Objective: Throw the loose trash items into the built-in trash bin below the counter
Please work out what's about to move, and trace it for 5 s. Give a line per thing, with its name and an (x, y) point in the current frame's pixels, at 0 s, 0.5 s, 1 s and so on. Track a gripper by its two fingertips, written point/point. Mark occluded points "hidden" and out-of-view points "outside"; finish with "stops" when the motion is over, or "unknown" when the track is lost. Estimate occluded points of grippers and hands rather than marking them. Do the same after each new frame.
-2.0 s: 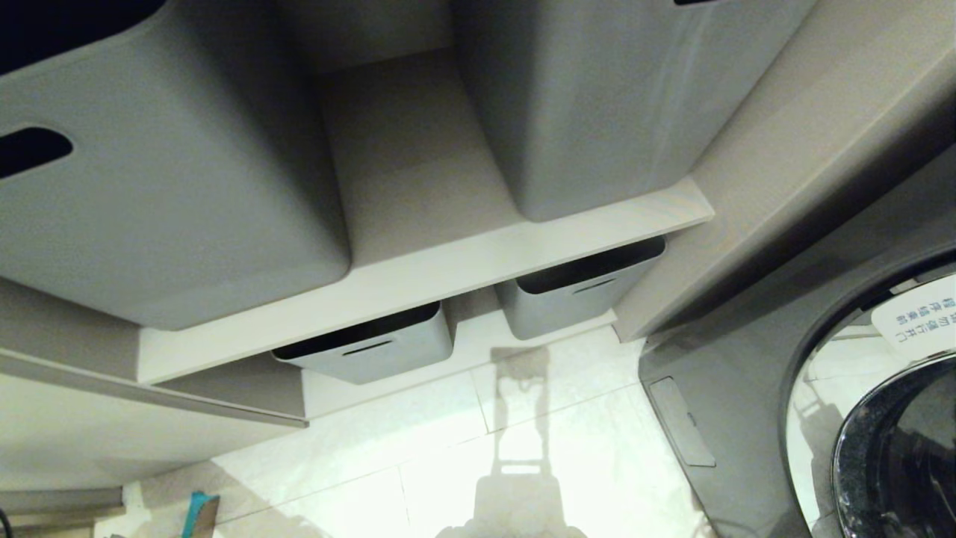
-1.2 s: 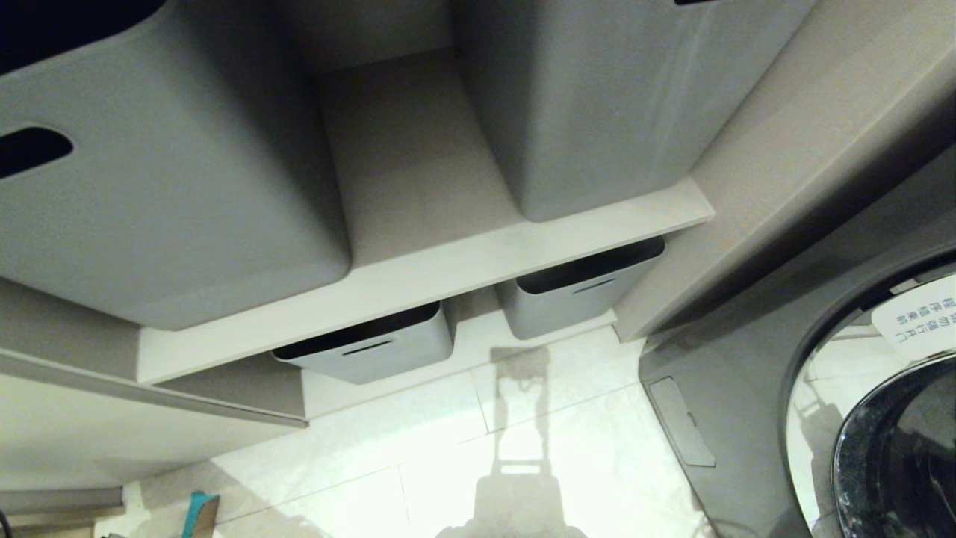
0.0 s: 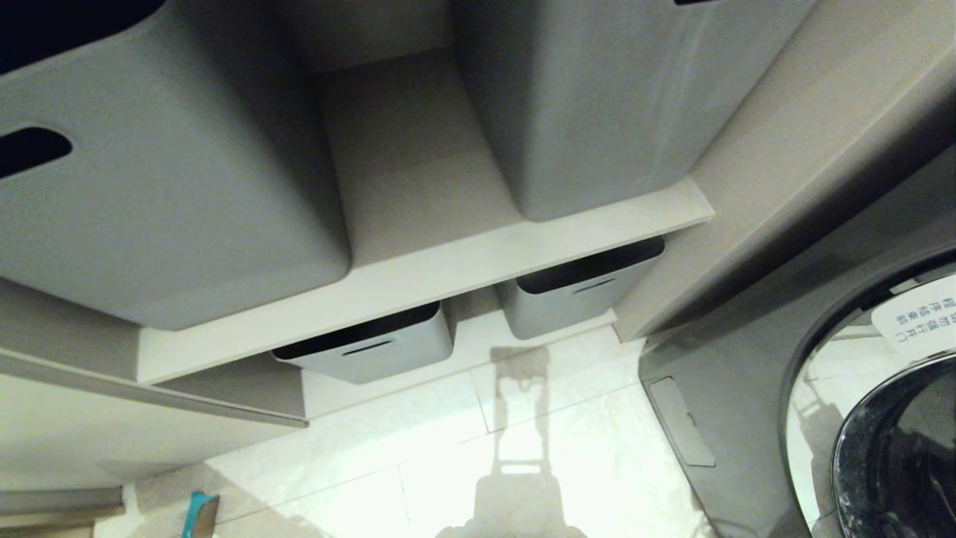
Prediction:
brown and teal cardboard scrap: (200, 517) (199, 515) (193, 506) (190, 502) (190, 501) (190, 501) (190, 501) (192, 504) (196, 518) (188, 528) (169, 528)
robot's left gripper: outside outside outside outside outside (183, 506)/(219, 533) (185, 487)/(216, 509) (192, 510)/(194, 512) (181, 534)/(182, 535) outside outside

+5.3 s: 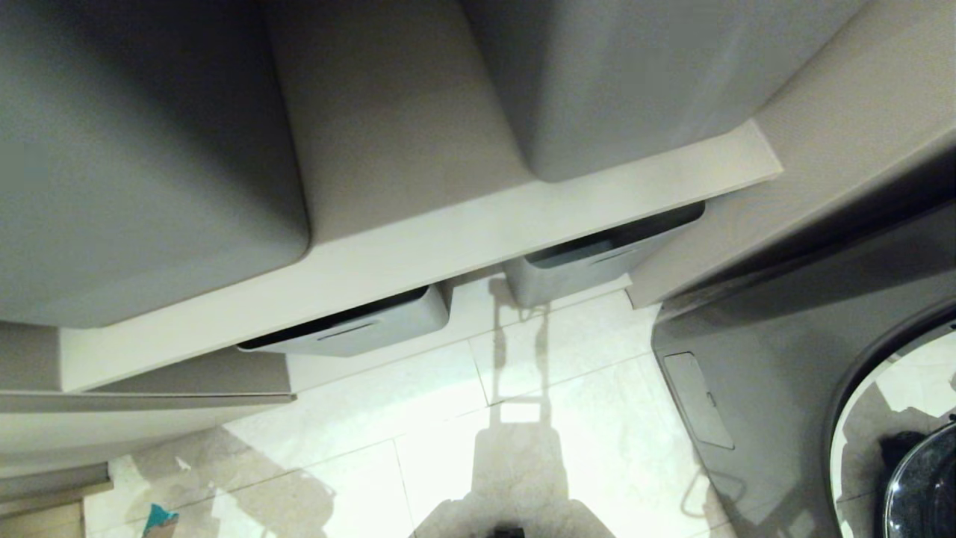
trash bin flap with blue sticker: hidden hidden hidden hidden hidden hidden (9, 357) (23, 347) (39, 338) (56, 339) (66, 345)

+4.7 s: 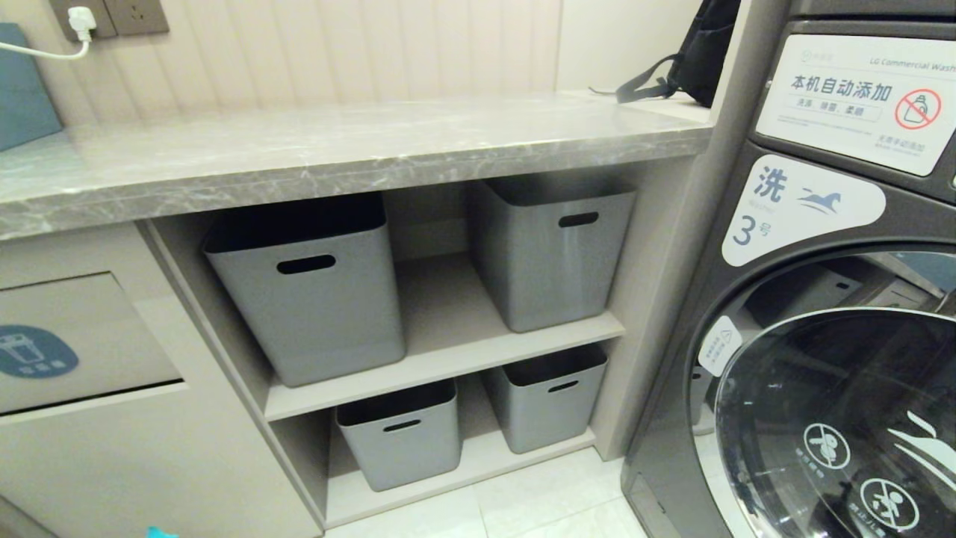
brown and teal cardboard scrap: (160, 535) (132, 526) (85, 507) (67, 456) (42, 412) (59, 364) (89, 332) hidden hidden hidden hidden
trash bin flap with blue sticker: (63, 342) (66, 345) (66, 345) (66, 345) (66, 345) (62, 336) (53, 314) (46, 298) stops
robot's left gripper: outside outside (77, 520)/(78, 520) (63, 465)/(64, 466) (38, 417)/(40, 418) (55, 365)/(56, 367) (104, 332)/(105, 333) (126, 304)/(127, 305) (136, 307)/(137, 309) (138, 304)/(139, 305) (134, 294)/(148, 308)

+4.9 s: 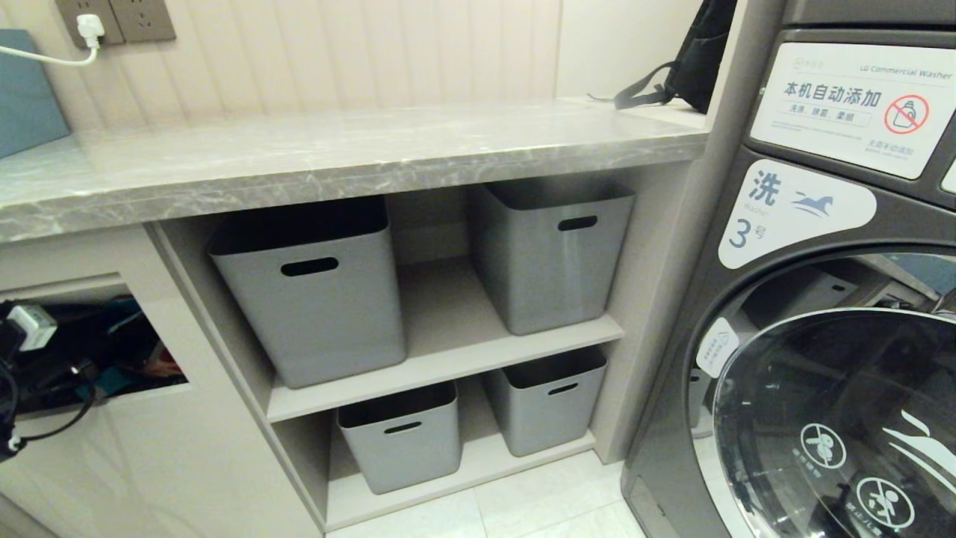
trash bin flap with blue sticker: (45, 293) (46, 296) (47, 298) (49, 303) (53, 314) (57, 325) (66, 347) stops
robot's left gripper: (136, 297)/(146, 306) (123, 284)/(156, 315) (105, 293)/(149, 332) (72, 292)/(125, 336) (68, 295)/(122, 339) (80, 327)/(132, 371) (50, 343)/(112, 387) outside/(67, 409) (17, 418)/(30, 422) (0, 432)/(2, 432) (18, 383)/(21, 382)

